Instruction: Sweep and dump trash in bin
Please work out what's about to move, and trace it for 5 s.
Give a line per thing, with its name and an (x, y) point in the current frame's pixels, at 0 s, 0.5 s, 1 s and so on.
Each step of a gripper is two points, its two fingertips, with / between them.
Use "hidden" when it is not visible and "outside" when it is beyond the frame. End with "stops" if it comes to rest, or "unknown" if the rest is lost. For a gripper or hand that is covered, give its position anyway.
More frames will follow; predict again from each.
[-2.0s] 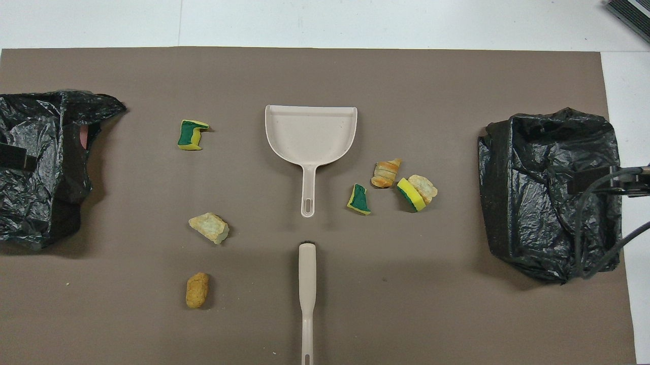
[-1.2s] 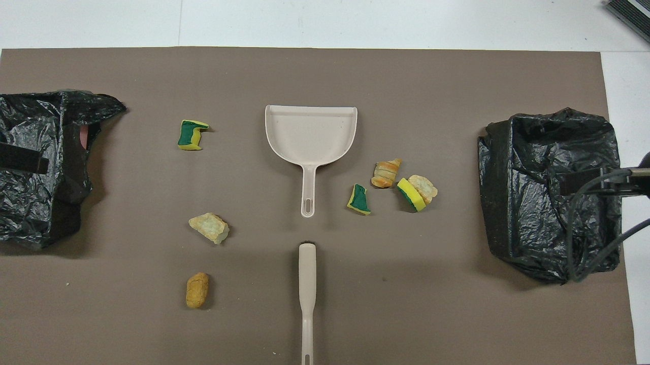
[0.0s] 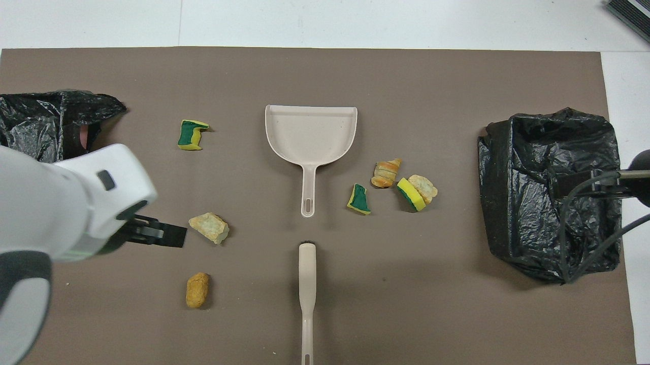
beige hand brush: (307, 303) (307, 303) (307, 303) (307, 303) (308, 304) (289, 291) (222, 225) (166, 160) (137, 117) (134, 114) (146, 134)
notched green and yellow sponge piece: (192, 135) (192, 135) (192, 135) (192, 135) (192, 135) (192, 135) (192, 135) (192, 135) (192, 135) (192, 135) (198, 147)
robot's left gripper: (172, 233)/(115, 222) (271, 274)/(223, 266) (311, 319)/(271, 310) (320, 337)/(283, 331) (309, 335)/(296, 334) (295, 325)/(284, 324) (223, 253)/(211, 251) (160, 190)/(149, 187) (119, 142)/(111, 135) (107, 130)/(100, 122) (123, 145)/(118, 136)
robot's right gripper: (613, 191)/(558, 191) (609, 195)/(554, 194) (571, 205)/(522, 206) (521, 201)/(476, 204) (512, 200)/(467, 203) (495, 197)/(449, 197) (418, 196)/(373, 187) (346, 184)/(308, 176) (329, 194)/(291, 190) (331, 189)/(294, 187) (319, 188)/(306, 187)

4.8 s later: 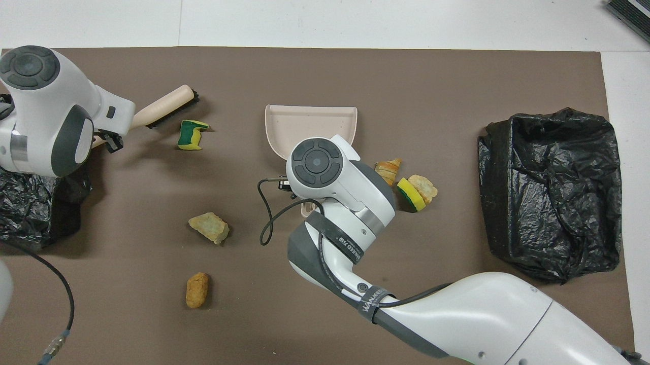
beige dustpan: (310, 150) (306, 159) (302, 180) (300, 220) (292, 242) (288, 244) (288, 243) (288, 244) (287, 252) stops
beige hand brush: (139, 120) (157, 161) (172, 197) (152, 209) (145, 235) (181, 253) (227, 265) (213, 282) (177, 310) (172, 318) (219, 296)
notched green and yellow sponge piece: (192, 135) (208, 171) (218, 206) (216, 216) (216, 216) (227, 214) (261, 216) (276, 219) (274, 227) stops
pale bread chunk: (209, 227) (209, 227) (206, 232) (203, 237) (203, 236) (220, 240) (258, 253) (269, 263) (269, 273) stops
golden brown nugget: (197, 290) (197, 290) (197, 290) (197, 290) (197, 290) (197, 290) hidden hidden (197, 290) (199, 289) (229, 272)
robot's left gripper: (114, 137)/(109, 128) (136, 166)/(132, 157) (146, 220)/(142, 211) (137, 226)/(128, 220) (137, 267)/(125, 265) (175, 277)/(164, 276) (236, 292)/(225, 290) (219, 312)/(206, 313) (191, 334)/(179, 340) (188, 340)/(178, 347) (237, 318)/(227, 323)
robot's right gripper: (322, 188)/(301, 187) (316, 194)/(303, 196) (355, 208)/(345, 220) (360, 230)/(356, 243) (338, 241)/(336, 254) (336, 242)/(335, 254) (337, 242)/(335, 255) (337, 242)/(335, 255) (336, 243)/(336, 256) (335, 248)/(335, 261) (338, 250)/(337, 263)

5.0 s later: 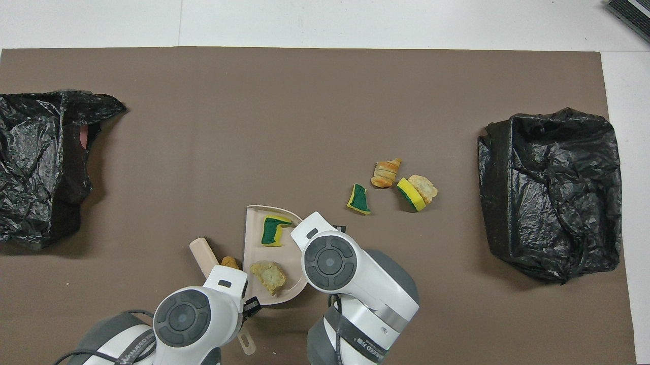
beige dustpan: (288, 255) (288, 255) (290, 254) (303, 236) (367, 207) (476, 191) (576, 202) (604, 211) (608, 217) (614, 222) (613, 226)
beige hand brush: (222, 294) (259, 276) (249, 267) (244, 267) (260, 290) (285, 316) (299, 326) (304, 327) stops
notched green and yellow sponge piece: (275, 230) (278, 223) (277, 223) (291, 204) (353, 176) (458, 159) (550, 168) (571, 180) (568, 191) (575, 198) (551, 210)
pale bread chunk: (267, 276) (292, 269) (294, 268) (305, 251) (369, 226) (476, 213) (573, 219) (583, 222) (554, 230) (536, 244) (530, 248)
golden brown nugget: (232, 271) (271, 253) (273, 252) (283, 232) (346, 206) (452, 190) (544, 198) (552, 209) (529, 219) (527, 223) (526, 225)
robot's left gripper: (241, 316)/(231, 322) (274, 302)/(264, 305) (261, 294)/(249, 296) (251, 294)/(239, 295) (270, 323)/(258, 323) (288, 348)/(277, 347) (304, 362)/(293, 362) (313, 359)/(289, 361) (304, 305)/(263, 302) (211, 218)/(163, 213) (125, 178)/(66, 170)
robot's right gripper: (338, 251)/(338, 263) (339, 250)/(339, 263) (340, 250)/(339, 263) (350, 239)/(349, 251) (415, 212)/(413, 226) (543, 192)/(541, 207) outside outside outside outside outside

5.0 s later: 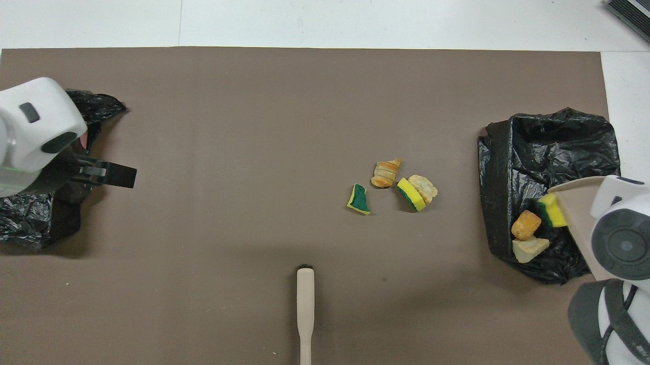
beige dustpan: (612, 225) (617, 234) (589, 226) (483, 198) (395, 178) (321, 159) (297, 146) stops
robot's left gripper: (130, 178)/(72, 170) (81, 177)/(19, 166) (66, 167)/(3, 159) (55, 170)/outside (55, 170)/outside (55, 171)/outside (55, 171)/outside (55, 171)/outside (70, 161)/(5, 152) (154, 150)/(98, 142) (236, 167)/(191, 162)
robot's right gripper: outside outside outside (558, 253)/(544, 265) (424, 242)/(408, 245) (323, 203)/(309, 203) (300, 187)/(288, 186) (303, 188)/(273, 186) (313, 242)/(268, 241) (327, 337)/(282, 338) (327, 363)/outside

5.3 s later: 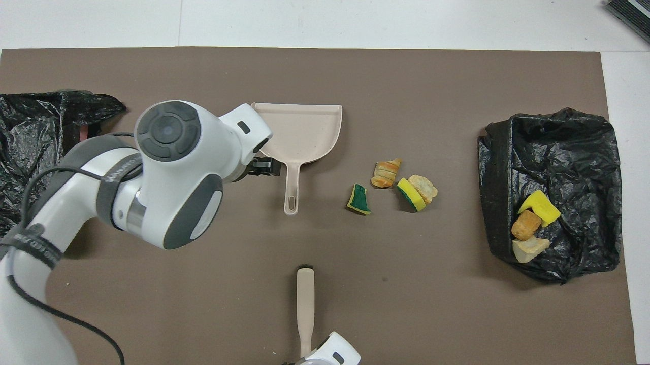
beige dustpan: (296, 148) (296, 148) (296, 148) (293, 147) (288, 143) (280, 160) (282, 189) (285, 209) (280, 209) (273, 209) (253, 207)
beige hand brush: (306, 326) (306, 326) (305, 328) (330, 321) (399, 281) (453, 222) (449, 208) (411, 221) (366, 235) (329, 247) (349, 268)
small triangular green sponge piece: (359, 200) (359, 200) (359, 200) (359, 200) (359, 200) (359, 200) (359, 200) (349, 203) (313, 212) (271, 219) (243, 216)
small striped croissant: (386, 173) (386, 173) (386, 173) (386, 173) (386, 173) (386, 173) (385, 173) (365, 178) (320, 185) (279, 191) (258, 190)
yellow sponge strip with green edge: (410, 195) (410, 195) (410, 195) (410, 195) (410, 195) (410, 195) (406, 195) (376, 203) (327, 217) (283, 228) (255, 226)
pale rounded pastry piece: (424, 188) (424, 188) (424, 188) (424, 188) (424, 188) (424, 188) (418, 189) (387, 197) (339, 211) (298, 223) (271, 224)
robot's left gripper: (266, 169)/(224, 166) (302, 178)/(263, 178) (309, 191)/(272, 191) (296, 190)/(283, 190) (274, 190)/(262, 187) (232, 191)/(224, 180) (227, 208)/(224, 195) (230, 235)/(226, 222) (231, 236)/(227, 224) (218, 228)/(216, 216) (194, 217)/(194, 204)
robot's right gripper: (328, 364)/outside (322, 359)/(288, 361) (312, 359)/(302, 360) (335, 353)/(324, 354) (406, 311)/(394, 312) (475, 236)/(464, 239) (469, 221)/(458, 225) (426, 238)/(417, 241) (364, 262)/(355, 265) (335, 273)/(325, 276) (361, 297)/(348, 298)

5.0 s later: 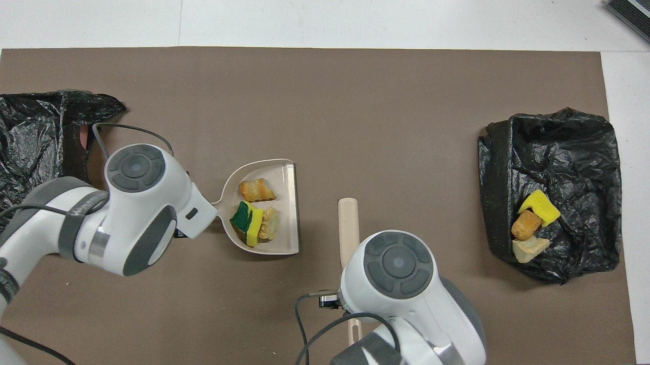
beige dustpan: (251, 207) (169, 199) (52, 194) (0, 188) (0, 187) (0, 187) hidden hidden hidden (50, 152) (123, 135)
beige hand brush: (351, 270) (310, 300) stops
small triangular green sponge piece: (241, 216) (158, 208) (38, 207) hidden hidden hidden hidden hidden (5, 206) stops
small striped croissant: (257, 190) (180, 179) (60, 175) (0, 168) hidden (4, 167) (27, 154) (36, 148) (36, 148) hidden hidden
yellow sponge strip with green edge: (253, 226) (168, 219) (50, 220) hidden hidden hidden hidden hidden (36, 176) hidden (36, 176)
pale rounded pastry piece: (269, 224) (188, 217) (71, 216) (10, 208) hidden (30, 204) (43, 205) stops
robot's left gripper: (191, 216)/(191, 204) (101, 205)/(102, 191) outside outside outside outside outside outside outside outside (92, 185)/(81, 174)
robot's right gripper: (360, 300)/(347, 301) (319, 329)/(308, 330) (317, 328)/(306, 329) (318, 324)/(303, 324) (331, 301)/(292, 304) (386, 215)/(347, 215) (478, 167)/(435, 168) (586, 166)/(535, 165) outside/(593, 183) (648, 187)/(587, 187) (646, 189)/(586, 188)

